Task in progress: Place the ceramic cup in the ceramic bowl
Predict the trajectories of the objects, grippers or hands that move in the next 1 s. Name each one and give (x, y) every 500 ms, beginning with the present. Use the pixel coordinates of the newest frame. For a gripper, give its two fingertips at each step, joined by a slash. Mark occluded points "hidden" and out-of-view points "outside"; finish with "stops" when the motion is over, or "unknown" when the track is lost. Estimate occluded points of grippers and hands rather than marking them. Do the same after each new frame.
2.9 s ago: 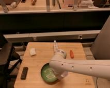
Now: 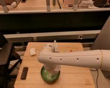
white ceramic cup: (55, 70) (54, 69) (54, 73)
robot's right gripper: (54, 70)/(50, 74) (56, 67)/(46, 76) (56, 68)/(48, 75)

